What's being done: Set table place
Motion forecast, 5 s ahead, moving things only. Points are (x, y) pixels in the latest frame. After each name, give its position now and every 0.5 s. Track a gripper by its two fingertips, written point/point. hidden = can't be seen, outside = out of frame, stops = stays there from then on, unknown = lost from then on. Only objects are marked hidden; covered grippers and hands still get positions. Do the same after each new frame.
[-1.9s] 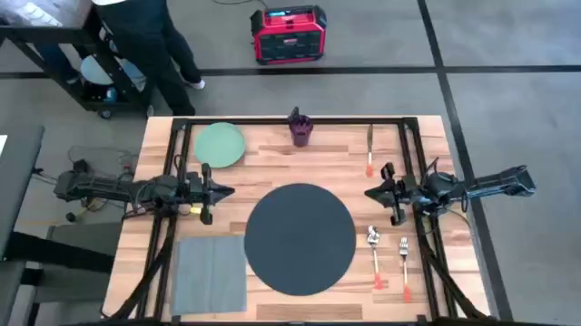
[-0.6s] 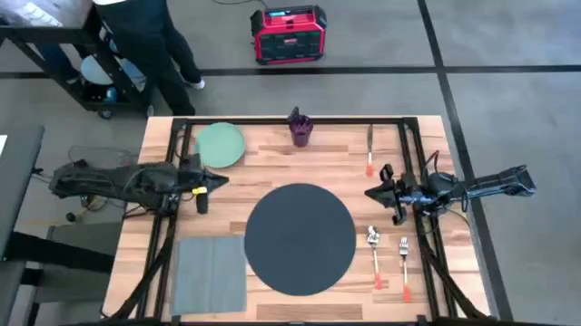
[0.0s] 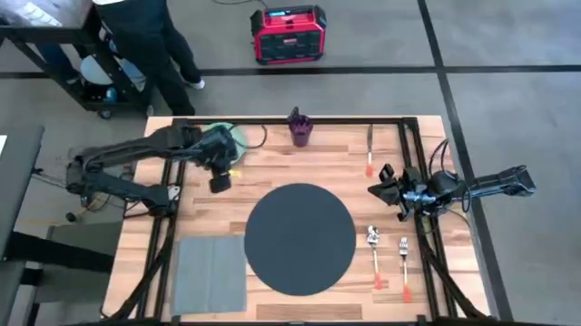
knife with orange handle: (369, 150) (369, 150) (369, 150) (369, 150) (369, 150) (369, 150) (369, 150) (369, 150) (367, 150) (363, 157) (357, 173)
left gripper: (229, 170)/(229, 168) (249, 187)/(250, 184) (256, 190)/(257, 184) (262, 185)/(263, 179) stops
right gripper: (368, 190)/(368, 188) (367, 204)/(367, 201) (370, 191)/(370, 186) (391, 162)/(392, 156) (381, 159)/(385, 154) (372, 156)/(379, 153) (367, 154)/(374, 152) (367, 154)/(371, 153) (365, 153)/(369, 152) (361, 158)/(364, 157) (354, 171)/(358, 170)

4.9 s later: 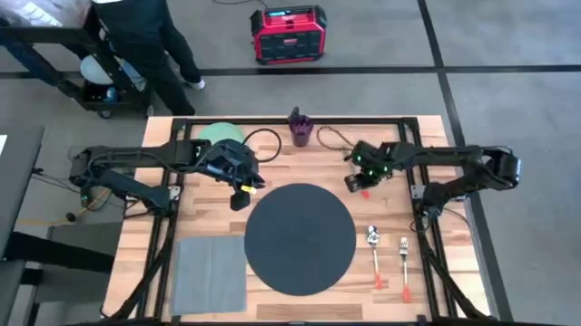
knife with orange handle: (357, 173) (356, 174) (355, 174) (354, 176) (353, 179) (352, 181) (351, 181) (351, 181) (352, 181) (347, 196) (337, 194)
right gripper: (354, 171)/(358, 169) (353, 172)/(357, 170) (353, 173)/(356, 172) (351, 176)/(355, 174) (350, 178)/(355, 176) (348, 181)/(354, 177) (345, 179)/(352, 174) (347, 178)/(351, 175) (349, 181)/(353, 178) (342, 195)/(346, 192) (332, 201)/(340, 196)

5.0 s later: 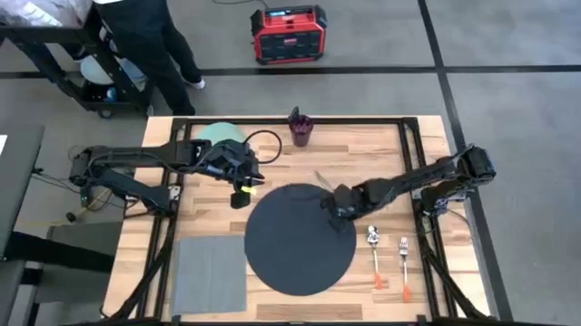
left gripper: (263, 184)/(264, 178) (269, 203)/(271, 197) (274, 222)/(277, 216) (274, 241)/(277, 237) stops
right gripper: (332, 201)/(340, 196) (334, 198)/(340, 194) (335, 196)/(340, 192) (335, 196)/(340, 192) (334, 193)/(338, 191) (340, 191)/(344, 189) (342, 193)/(346, 190) (335, 198)/(339, 195) stops

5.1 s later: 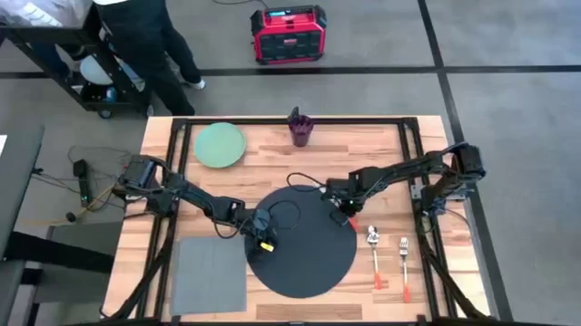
knife with orange handle: (337, 206) (340, 211) (340, 211) (341, 212) (340, 214) (335, 218) (331, 222) stops
right gripper: (331, 201)/(335, 198) (332, 206)/(336, 203) (336, 213)/(342, 208) (337, 215)/(343, 211) (336, 217)/(342, 213) (332, 219)/(338, 216) (328, 221)/(333, 218) (325, 223)/(331, 219) (327, 229)/(335, 224) (331, 234)/(338, 230) (331, 236)/(339, 231)

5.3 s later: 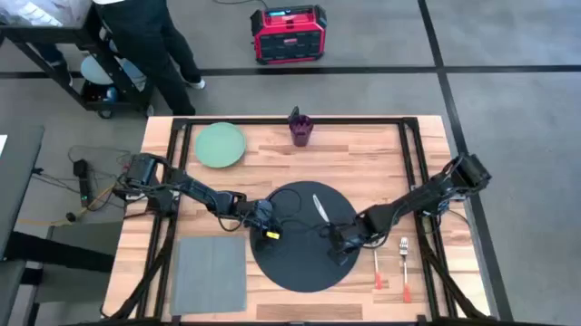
round dark placemat: (305, 236) (305, 236) (305, 236) (302, 237) (300, 237) (298, 235) (300, 229) (296, 226) stops
left gripper: (280, 236)/(282, 232) (282, 227)/(285, 223) (267, 255)/(270, 251) (262, 255)/(265, 251) (258, 255)/(261, 251) (255, 250)/(258, 246) (255, 240)/(258, 236) (255, 231)/(258, 227) (261, 209)/(263, 204) (254, 203)/(257, 198) (253, 203)/(255, 199)
right gripper: (331, 236)/(339, 231) (316, 216)/(322, 207) (350, 178)/(354, 171) (359, 175)/(363, 168) (369, 172)/(371, 165) (372, 170)/(375, 164) (372, 172)/(375, 165) (373, 179)/(375, 172) (371, 208)/(375, 200) (370, 248)/(378, 241) (370, 249)/(378, 243)

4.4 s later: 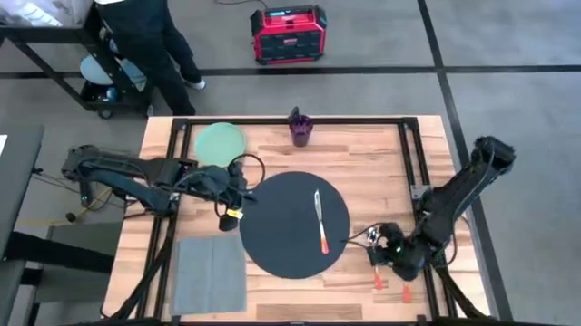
spoon with orange handle: (375, 256) (375, 256) (375, 256) (375, 256) (370, 257) (361, 251) (339, 223) (332, 214) (328, 218) stops
right gripper: (369, 248)/(378, 241) (370, 249)/(378, 243) (370, 250)/(379, 245) (371, 250)/(378, 247) (366, 249)/(371, 246) (354, 241)/(359, 238) (332, 213)/(337, 210) (326, 204)/(330, 201) (322, 208)/(327, 206) stops

